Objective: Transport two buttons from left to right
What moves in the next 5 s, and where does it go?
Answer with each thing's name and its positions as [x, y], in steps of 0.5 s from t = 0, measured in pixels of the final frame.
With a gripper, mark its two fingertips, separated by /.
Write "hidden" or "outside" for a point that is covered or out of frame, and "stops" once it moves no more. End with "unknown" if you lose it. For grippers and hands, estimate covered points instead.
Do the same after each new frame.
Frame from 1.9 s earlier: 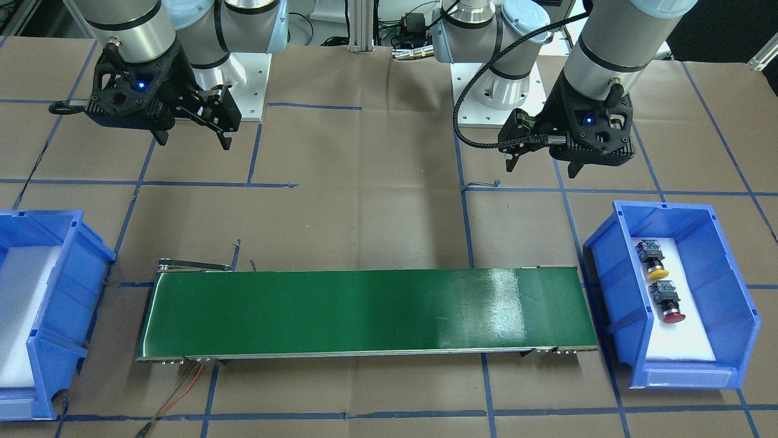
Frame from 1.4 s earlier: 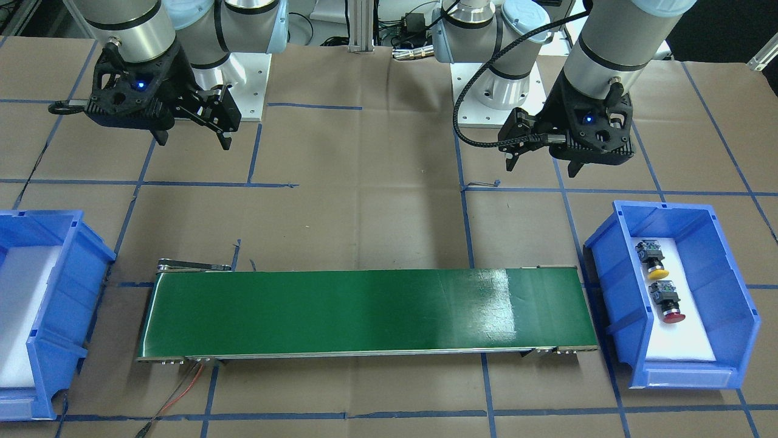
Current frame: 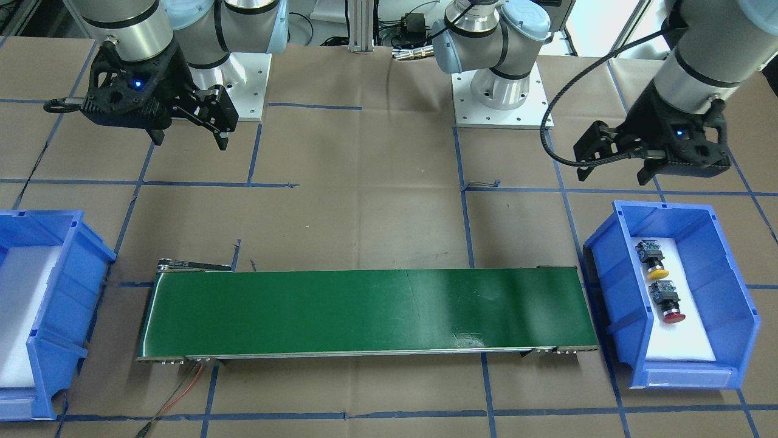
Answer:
yellow push button: [653, 258] [653, 258] [653, 258] [653, 258] [653, 258] [654, 258] [656, 259] [658, 260] [682, 251] [687, 251] [657, 261]
robot's left gripper: [637, 182]/[582, 178] [714, 180]/[665, 174] [723, 201]/[676, 195] [696, 226]/[652, 222] [682, 245]/[641, 240] [672, 258]/[632, 253] [666, 260]/[628, 256] [657, 261]/[636, 259] [685, 257]/[665, 256] [714, 243]/[692, 240] [662, 260]/[639, 259]

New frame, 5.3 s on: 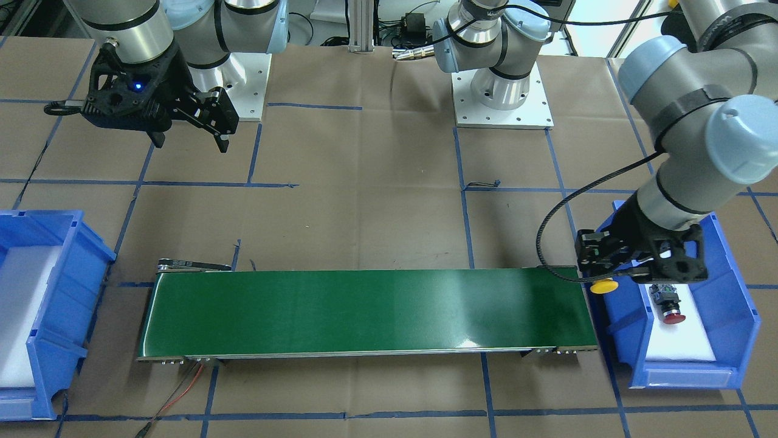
yellow push button: [601, 269] [542, 292] [515, 303] [511, 306] [499, 305] [485, 305] [473, 306] [460, 306] [448, 307] [436, 307] [424, 307]
robot's left gripper: [605, 267]/[582, 267] [537, 296]/[516, 297] [523, 299]/[502, 299] [534, 300]/[503, 302] [578, 292]/[526, 297] [652, 272]/[595, 274] [722, 264]/[668, 262] [736, 260]/[687, 257] [712, 286]/[667, 283] [688, 294]/[645, 291] [681, 297]/[639, 295]

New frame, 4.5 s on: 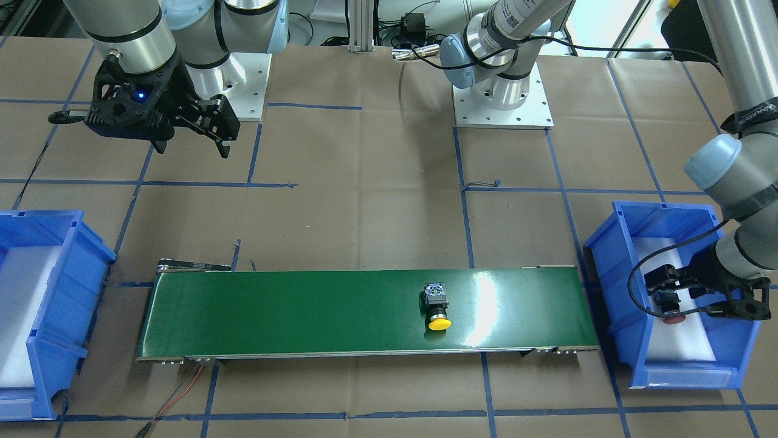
yellow push button: [436, 307] [425, 307] [414, 308] [403, 308] [392, 308] [380, 308] [368, 308] [355, 309] [342, 309] [329, 309] [316, 309]
red push button: [667, 302] [667, 302] [667, 302] [681, 294] [688, 283] [655, 275] [622, 267] [574, 281] [565, 291] [555, 301] [543, 303]
robot's left gripper: [689, 294]/[647, 291] [681, 296]/[639, 294] [682, 303]/[646, 301] [681, 302]/[661, 301] [714, 279]/[692, 278] [712, 265]/[690, 264] [629, 264]/[606, 266] [579, 278]/[558, 281] [564, 294]/[544, 297] [560, 299]/[540, 302] [587, 302]/[543, 308]
robot's right gripper: [225, 154]/[167, 150] [225, 155]/[167, 150] [225, 155]/[167, 150] [225, 156]/[168, 151] [226, 164]/[169, 159] [228, 185]/[171, 181] [229, 211]/[172, 207] [231, 239]/[175, 235] [234, 257]/[179, 254] [236, 263]/[181, 259] [237, 270]/[183, 267]

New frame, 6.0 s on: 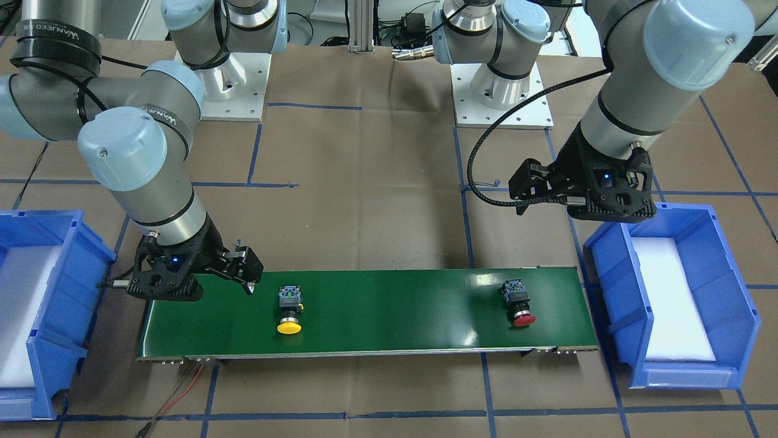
yellow push button: [289, 310] [278, 310] [266, 311] [253, 311] [236, 311] [192, 308] [50, 278] [8, 269] [17, 272] [26, 274] [32, 276]
red push button: [518, 303] [507, 304] [496, 304] [484, 304] [472, 304] [461, 305] [451, 305] [440, 305] [429, 305] [418, 305] [407, 305]
robot's left gripper: [577, 217]/[521, 213] [571, 190]/[515, 185] stops
robot's right gripper: [249, 289]/[197, 286] [252, 293]/[200, 290] [263, 295]/[214, 294] [269, 298]/[221, 297] [265, 305]/[224, 304] [219, 303]/[195, 302] [87, 267]/[58, 266] outside [25, 264]/outside [47, 271]/[25, 273] [55, 272]/[30, 274]

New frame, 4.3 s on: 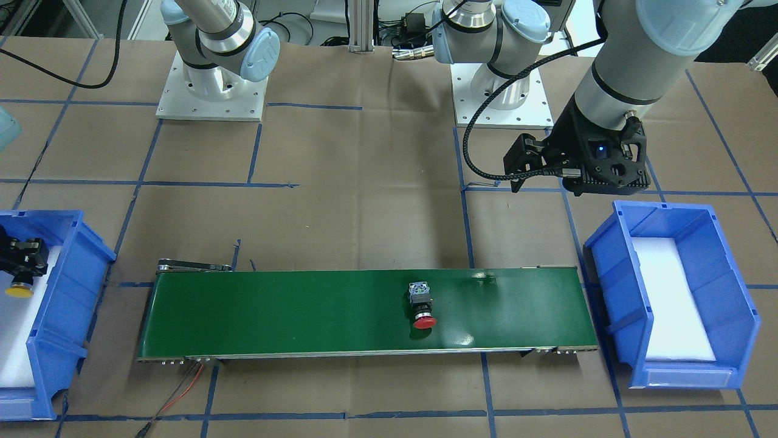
red push button: [422, 305] [411, 305] [400, 305] [390, 306] [380, 307] [370, 307] [359, 307] [347, 307] [335, 307] [322, 307] [310, 308]
robot's right gripper: [40, 269]/[17, 271] [53, 272]/[30, 274] [59, 270]/[13, 273] [31, 267]/outside outside [48, 240]/outside [148, 227]/[84, 220] [182, 222]/[119, 216] [196, 222]/[135, 217] [207, 235]/[149, 230] [226, 266]/[172, 259]

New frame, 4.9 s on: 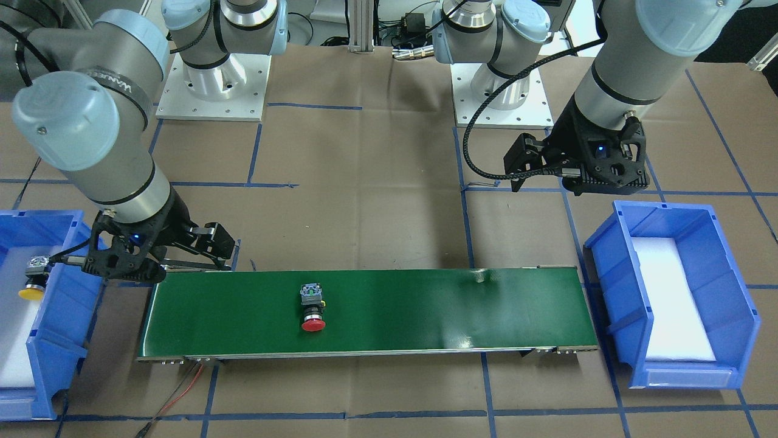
red push button: [312, 308] [300, 308] [287, 309] [275, 309] [262, 310] [250, 310] [202, 307] [122, 301] [42, 294] [12, 298] [7, 308]
robot's right gripper: [219, 259]/[165, 252] [250, 280]/[197, 272] [255, 286]/[204, 279] [258, 294]/[208, 287] [262, 297]/[212, 290] [264, 300]/[216, 293] [260, 303]/[225, 298] [244, 301]/[222, 299] [131, 289]/[103, 287] outside outside

